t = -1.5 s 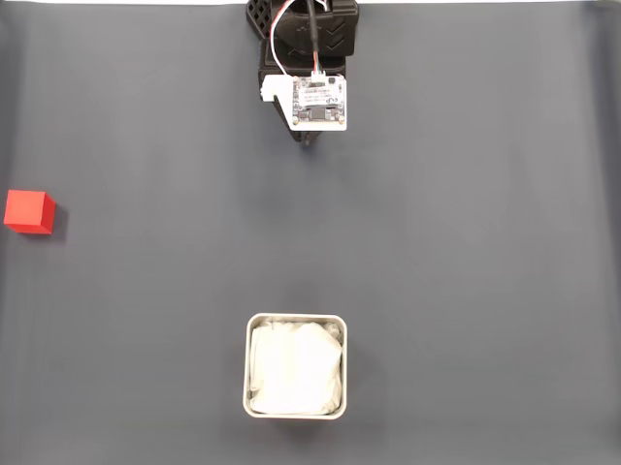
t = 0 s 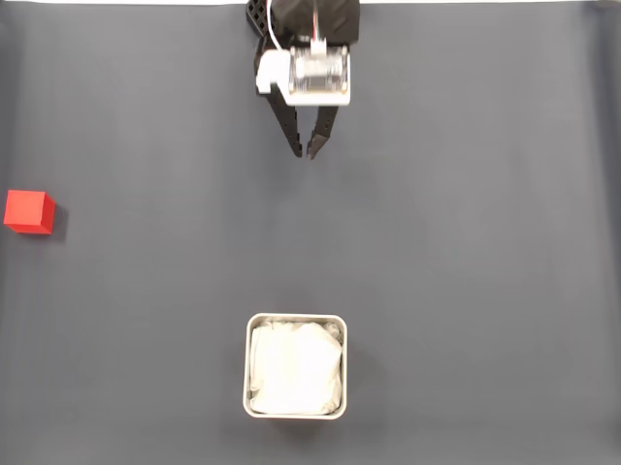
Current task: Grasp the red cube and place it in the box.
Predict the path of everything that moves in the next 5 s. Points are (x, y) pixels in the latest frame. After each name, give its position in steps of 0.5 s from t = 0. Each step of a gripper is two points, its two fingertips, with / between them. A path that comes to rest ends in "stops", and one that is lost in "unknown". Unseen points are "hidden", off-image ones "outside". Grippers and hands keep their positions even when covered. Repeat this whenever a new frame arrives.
black robot gripper: (299, 156)/(310, 159) (273, 158)/(285, 162) (246, 161)/(260, 165) (192, 164)/(204, 171) (144, 162)/(154, 173) (93, 160)/(102, 174) (56, 158)/(68, 184) (19, 156)/(35, 194) (10, 168)/(27, 215) (11, 174)/(28, 228) (16, 176)/(39, 231)

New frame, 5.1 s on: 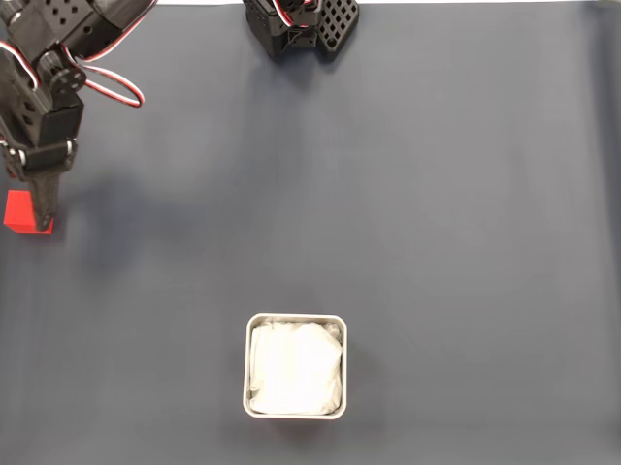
red cube: (29, 212) (29, 212) (29, 212) (29, 212) (29, 213) (31, 219) (32, 227) (33, 236) (35, 238) (37, 240) (39, 242)
black robot gripper: (17, 176)/(42, 231) (21, 179)/(50, 234) (25, 181)/(58, 237) (28, 184)/(66, 242) (29, 190)/(70, 249) (27, 196)/(70, 259) (25, 206)/(67, 271) (22, 215)/(65, 282) (26, 217)/(62, 273) (30, 219)/(59, 265) (33, 221)/(58, 262)

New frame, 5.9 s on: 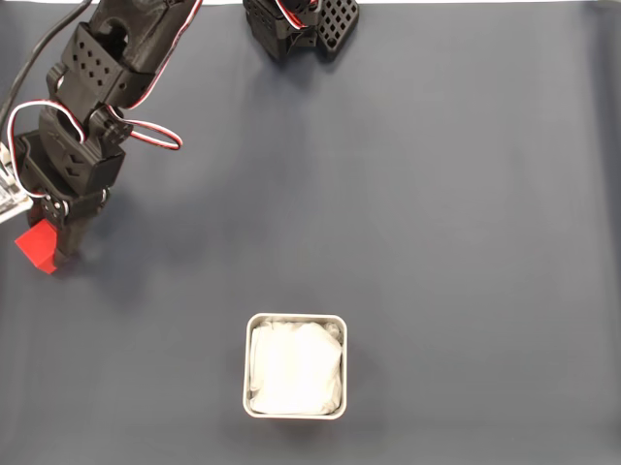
red cube: (41, 246) (44, 264) (68, 284) (127, 302) (190, 316) (245, 330) (289, 342) (302, 346) (301, 347) (299, 351) (295, 364)
black robot gripper: (35, 224)/(59, 264) (35, 242)/(65, 282) (55, 262)/(93, 301) (108, 285)/(155, 316) (168, 305)/(221, 326) (221, 323)/(276, 337) (262, 340)/(319, 347) (275, 344)/(330, 351) (275, 345)/(329, 351) (274, 346)/(346, 347) (274, 352)/(393, 335)

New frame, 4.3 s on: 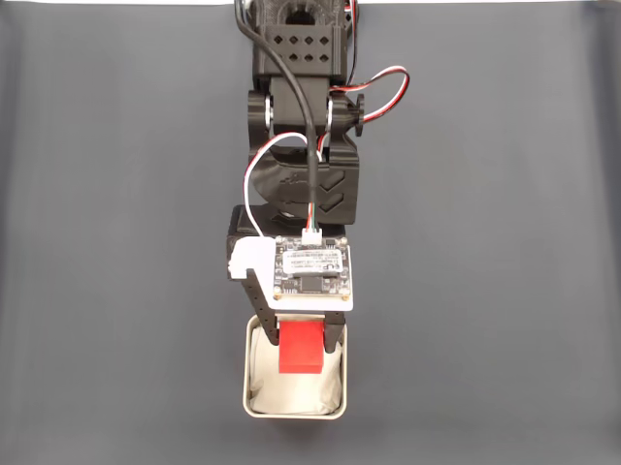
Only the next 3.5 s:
red cube: (301, 347) (296, 360) (292, 373) stops
black robot gripper: (275, 344)/(330, 352) (274, 350)/(377, 339) (274, 356)/(424, 326) (274, 357)/(425, 329) (290, 313)/(357, 305) (300, 247)/(315, 249) (298, 168)/(309, 170) (294, 139)/(302, 142)

